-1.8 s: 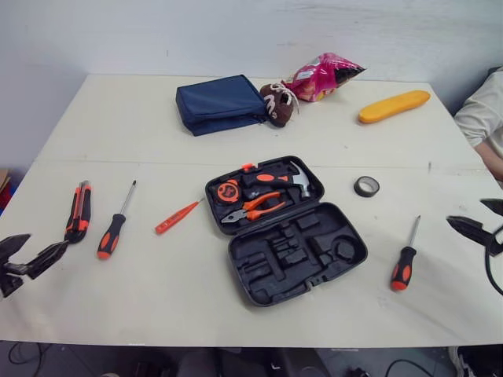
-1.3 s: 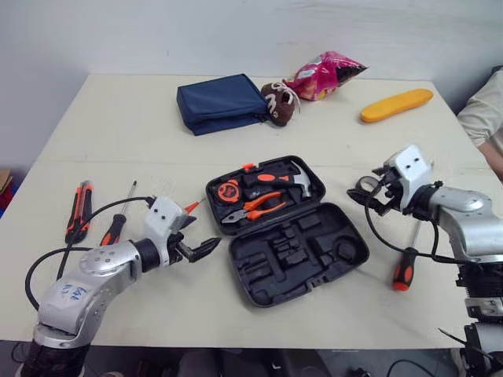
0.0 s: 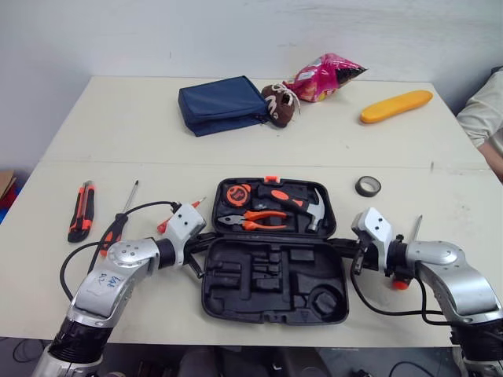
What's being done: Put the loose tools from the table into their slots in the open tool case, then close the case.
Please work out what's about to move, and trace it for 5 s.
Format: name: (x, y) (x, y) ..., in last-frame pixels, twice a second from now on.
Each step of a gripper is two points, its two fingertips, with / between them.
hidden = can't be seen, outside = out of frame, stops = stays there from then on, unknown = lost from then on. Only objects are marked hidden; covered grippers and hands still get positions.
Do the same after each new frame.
black and orange screwdriver: (116, 224) (116, 224) (115, 224) (114, 225) (116, 224) (119, 222) (136, 219) (208, 217) (261, 249) (262, 251) (267, 247)
black and orange screwdriver: (408, 260) (408, 260) (408, 260) (408, 260) (410, 261) (411, 262) (412, 262) (417, 265) (414, 264) (416, 265) (419, 267)
orange voltage tester pen: (178, 217) (178, 217) (178, 217) (177, 217) (179, 216) (180, 215) (181, 215) (184, 214) (183, 214) (185, 213) (189, 212)
black and orange utility knife: (82, 212) (82, 212) (81, 212) (79, 213) (81, 212) (83, 210) (85, 209) (87, 208) (86, 208) (88, 207) (93, 204)
left gripper: (218, 234)/(221, 238) (193, 238)/(195, 241) (147, 242)/(156, 247) (68, 247)/(95, 255) (72, 243)/(106, 251) (101, 236)/(129, 241) (124, 227)/(140, 232) (195, 218)/(201, 232) (240, 244)/(242, 260) (242, 250)/(244, 266) (253, 250)/(255, 266)
right gripper: (327, 240)/(325, 244) (354, 234)/(352, 238) (386, 228)/(380, 236) (426, 222)/(409, 240) (355, 202)/(345, 243) (291, 191)/(290, 244) (287, 199)/(285, 250) (305, 228)/(301, 277) (325, 246)/(322, 290) (328, 245)/(324, 289) (330, 243)/(324, 286)

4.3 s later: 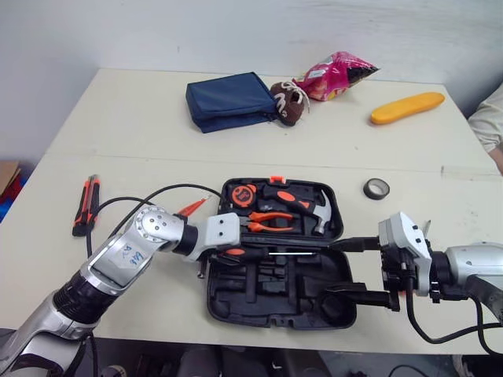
black and orange screwdriver: (260, 253) (266, 247) (268, 247) (270, 247) (268, 247) (268, 247) (267, 248) (266, 249) (265, 248) stops
orange voltage tester pen: (183, 214) (188, 212) (191, 211) (194, 211) (192, 211) (192, 211) (191, 212) (190, 212) (188, 213) stops
black and orange utility knife: (86, 208) (91, 204) (95, 203) (97, 202) (95, 203) (95, 203) (95, 204) (94, 205) (91, 206) (89, 207) (86, 208)
left gripper: (239, 247)/(240, 262) (248, 253)/(250, 272) (262, 245)/(263, 257) (273, 240)/(273, 246) (272, 240)/(272, 245) (275, 238)/(275, 243) (276, 241)/(276, 246) (256, 238)/(260, 248) (162, 217)/(181, 240) (50, 228)/(81, 230) (147, 194)/(167, 214)
right gripper: (327, 246)/(324, 290) (330, 243)/(325, 287) (330, 243)/(324, 285) (330, 243)/(323, 285) (329, 245)/(322, 285) (328, 244)/(321, 284) (326, 245)/(320, 285) (338, 241)/(329, 278) (408, 230)/(386, 254) (493, 251)/(459, 261) (453, 242)/(415, 252)

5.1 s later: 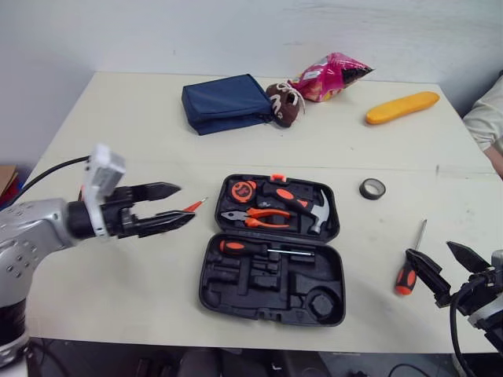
black and orange screwdriver: (413, 263) (413, 263) (419, 253) (367, 247) (320, 251) (294, 263) stops
left gripper: (181, 188)/(196, 214) (271, 200)/(270, 235) (303, 205)/(298, 251) (253, 221)/(252, 264) (224, 229)/(226, 272) (228, 228)/(229, 272) (231, 227)/(232, 271) (235, 226)/(237, 271) (239, 224)/(240, 270) (161, 221)/(178, 246) (48, 238)/(83, 241)
right gripper: (446, 242)/(406, 251) (431, 265)/(393, 258) (430, 258)/(409, 258) (369, 247)/(358, 256) (316, 246)/(312, 262) (292, 251)/(288, 272) (290, 240)/(288, 273) (285, 248)/(284, 267) (281, 259)/(280, 265) (352, 240)/(339, 254) (445, 218)/(416, 234)

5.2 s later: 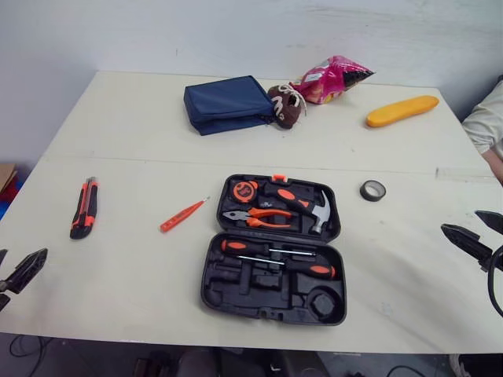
orange voltage tester pen: (182, 215) (184, 214) (186, 214) (201, 228) (220, 245) (239, 263) (242, 264) (244, 266) stops
left gripper: (8, 250)/(47, 249) (133, 218)/(157, 240) (163, 208)/(183, 231) (185, 220)/(200, 241) (204, 237)/(215, 256) (224, 254)/(229, 270) (231, 258)/(235, 270) (238, 261)/(240, 270) (244, 264)/(246, 270) (246, 263)/(248, 269) (248, 257)/(248, 262)
right gripper: (475, 212)/(441, 226) (347, 194)/(334, 233) (312, 212)/(305, 261) (306, 225)/(300, 275) (308, 236)/(303, 284) (310, 247)/(305, 294) (311, 245)/(306, 292) (313, 243)/(306, 290) (314, 242)/(307, 287) stops

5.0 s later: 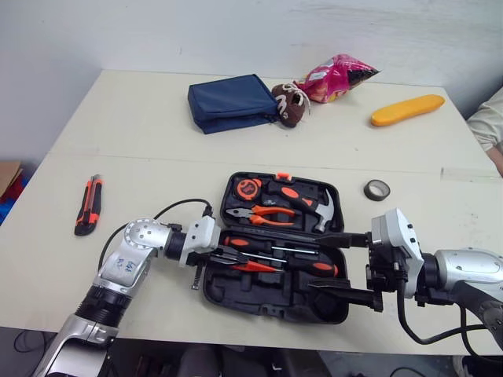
black and orange utility knife: (89, 206) (93, 205) (91, 209) (90, 213) (79, 214) (84, 210) (82, 210) (87, 207) (114, 200) (209, 217) (254, 272)
left gripper: (248, 257)/(248, 262) (250, 258)/(250, 262) (246, 259)/(246, 264) (241, 260)/(241, 265) (157, 220)/(186, 235) (66, 275)/(107, 268) (42, 229)/(80, 225) (65, 221)/(92, 217) (105, 207)/(122, 208) (195, 212)/(202, 230) (232, 261)/(234, 285)
right gripper: (313, 240)/(307, 284) (312, 236)/(306, 280) (312, 236)/(306, 280) (311, 237)/(306, 281) (296, 185)/(292, 231) (272, 186)/(277, 229) (278, 199)/(284, 243) (285, 198)/(287, 243) (294, 203)/(292, 249) (312, 235)/(307, 283) (323, 259)/(317, 309)

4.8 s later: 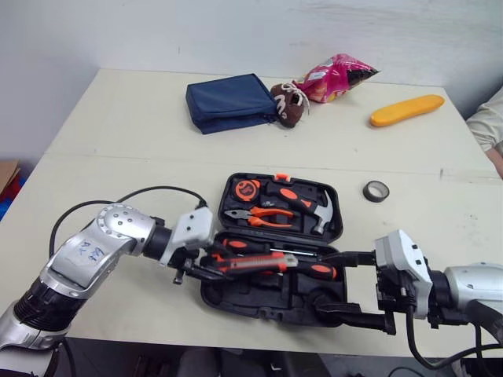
black and orange utility knife: (251, 264) (257, 285) (260, 297) (261, 297) (260, 298) (255, 298) (250, 298) (254, 301) (255, 300) (255, 298) (253, 296)
left gripper: (231, 253)/(232, 278) (234, 272)/(236, 296) (240, 284)/(243, 304) (251, 284)/(252, 295) (256, 285)/(255, 291) (250, 287)/(249, 293) (244, 290)/(243, 295) (235, 254)/(226, 287) (124, 189)/(148, 201) (193, 170)/(210, 198) (248, 163)/(258, 203)
right gripper: (321, 258)/(316, 309) (324, 261)/(317, 310) (326, 262)/(318, 310) (325, 260)/(317, 307) (325, 260)/(316, 305) (326, 261)/(317, 306) (327, 262)/(318, 306) (343, 243)/(329, 284) (479, 238)/(445, 252) (438, 201)/(413, 227) (398, 187)/(380, 213)

